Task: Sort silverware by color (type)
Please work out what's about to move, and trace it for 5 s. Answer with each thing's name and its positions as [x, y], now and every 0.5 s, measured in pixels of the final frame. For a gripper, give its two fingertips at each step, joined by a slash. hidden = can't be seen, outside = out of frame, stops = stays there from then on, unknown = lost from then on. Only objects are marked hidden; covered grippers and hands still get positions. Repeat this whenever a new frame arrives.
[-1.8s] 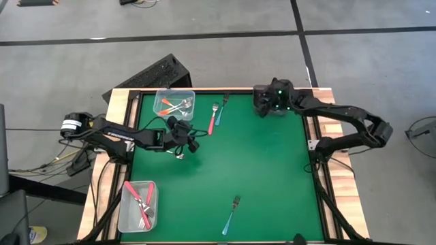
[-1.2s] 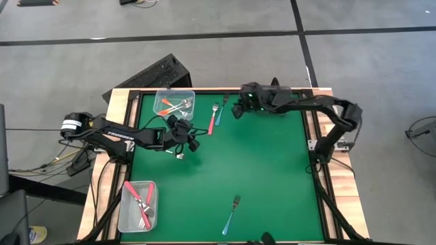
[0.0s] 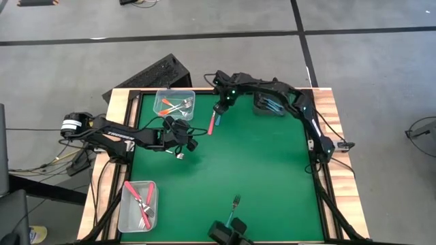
blue-handled fork: [221, 110] [221, 110] [222, 113] [223, 116] [231, 126] [236, 132] [236, 132] [234, 130] [231, 128] [245, 112] [260, 96]
robot's right gripper: [221, 111]/[224, 108] [223, 108]/[223, 107] [223, 100]/[223, 100] [226, 107]/[226, 107] [243, 122]/[243, 122] [243, 130]/[243, 129] [238, 125]/[238, 122] [239, 128]/[236, 122] [239, 131]/[238, 129] [242, 115]/[242, 115] [265, 86]/[265, 86]

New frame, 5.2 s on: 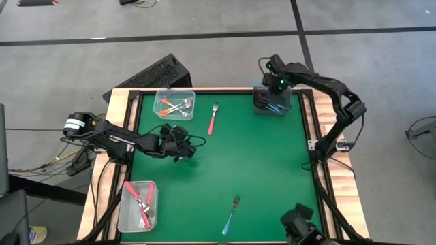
blue-handled fork: [231, 215] [231, 215] [231, 215] [231, 215] [230, 216] [229, 219] [229, 220] [230, 219] [233, 211] [244, 174] [255, 145]
robot's left gripper: [187, 133]/[191, 136] [186, 132]/[191, 136] [192, 130]/[196, 134] [196, 133]/[199, 137] [196, 140]/[200, 144] [197, 155]/[200, 160] [199, 155]/[201, 160] [199, 158]/[202, 163] [199, 157]/[202, 162] [200, 155]/[203, 161] [200, 152]/[203, 158]
robot's right gripper: [271, 92]/[271, 91] [272, 96]/[275, 93] [257, 109]/[261, 106] [239, 132]/[241, 128] [238, 181]/[239, 177] [236, 201]/[238, 194] [236, 204]/[237, 199] [235, 204]/[235, 204] [237, 195]/[237, 194] [252, 162]/[252, 162] [262, 130]/[262, 130]

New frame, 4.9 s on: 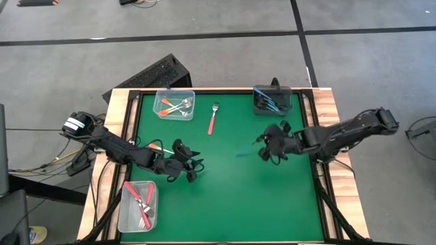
blue-handled fork: [253, 151] [263, 122] [272, 94] [271, 99] stops
robot's left gripper: [200, 154]/[203, 159] [200, 151]/[203, 156] [200, 148]/[203, 153] [200, 145]/[204, 150] [201, 143]/[204, 148] [200, 141]/[204, 146] [202, 134]/[205, 138] [200, 133]/[203, 137] [192, 135]/[195, 139] [178, 150]/[181, 155] [167, 150]/[171, 155]
robot's right gripper: [260, 137]/[260, 137] [274, 105]/[274, 105] [285, 89]/[285, 89] [297, 93]/[297, 93] [270, 89]/[278, 86] [264, 101]/[271, 96] [247, 124]/[252, 119] [229, 124]/[233, 121] [212, 131]/[215, 128] [189, 150]/[192, 145] [183, 155]/[188, 152]

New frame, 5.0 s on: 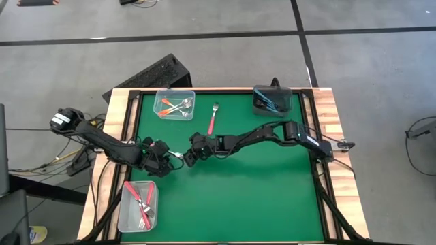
orange-handled fork: [166, 151] [166, 151] [166, 152] [166, 153] [166, 154] hidden hidden [174, 108] [178, 104] [183, 99] hidden
robot's left gripper: [167, 150]/[171, 155] [170, 152]/[173, 157] [174, 154]/[177, 159] [180, 152]/[182, 157] [180, 159]/[181, 164] [181, 160]/[181, 160] [180, 150]/[180, 150] [187, 102]/[187, 102] [180, 93]/[181, 94] [186, 92]/[189, 97] [208, 104]/[212, 108]
robot's right gripper: [183, 155]/[188, 152] [183, 158]/[187, 155] [186, 156]/[186, 156] [192, 153]/[192, 153] [192, 155]/[192, 155] [191, 155]/[191, 155] [196, 151]/[198, 147] [213, 154]/[217, 148] [218, 157]/[222, 151] [220, 150]/[224, 144] [242, 137]/[247, 132]

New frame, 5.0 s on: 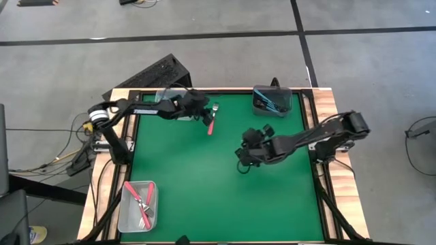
pink-handled fork: [213, 118] [213, 118] [213, 118] [213, 118] [213, 118] [207, 117] [204, 115] [203, 116] [207, 118] [157, 161] [140, 188]
robot's left gripper: [208, 104]/[212, 108] [212, 112]/[216, 117] [213, 113]/[216, 117] [215, 114]/[219, 118] [219, 123]/[222, 128] [213, 118]/[217, 122] [204, 110]/[208, 114] [204, 113]/[207, 117] [208, 117]/[209, 119] [167, 166]/[167, 168] [140, 195]/[139, 196]
robot's right gripper: [242, 137]/[247, 132] [245, 144]/[251, 139] [245, 144]/[250, 140] [245, 146]/[251, 141] [245, 148]/[250, 143] [245, 147]/[250, 143] [245, 147]/[250, 143] [245, 148]/[250, 143] [245, 148]/[250, 143] [244, 153]/[249, 148] [239, 153]/[244, 148]

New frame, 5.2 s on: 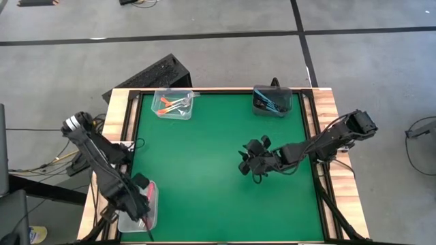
robot's left gripper: [129, 202]/[128, 204] [129, 202]/[128, 203] [136, 199]/[130, 206] [170, 194]/[165, 201] [192, 160]/[192, 162] [187, 144]/[187, 144] [179, 142]/[179, 142] [172, 138]/[172, 138] [167, 140]/[167, 140] [166, 137]/[166, 137] [170, 141]/[170, 141]
robot's right gripper: [238, 151]/[243, 146] [238, 152]/[242, 147] [237, 152]/[242, 147] [230, 156]/[234, 150] [236, 173]/[236, 172] [252, 146]/[252, 145] [264, 144]/[264, 143] [265, 141]/[265, 141] [267, 141]/[267, 141] [272, 138]/[272, 137] [273, 138]/[273, 138]

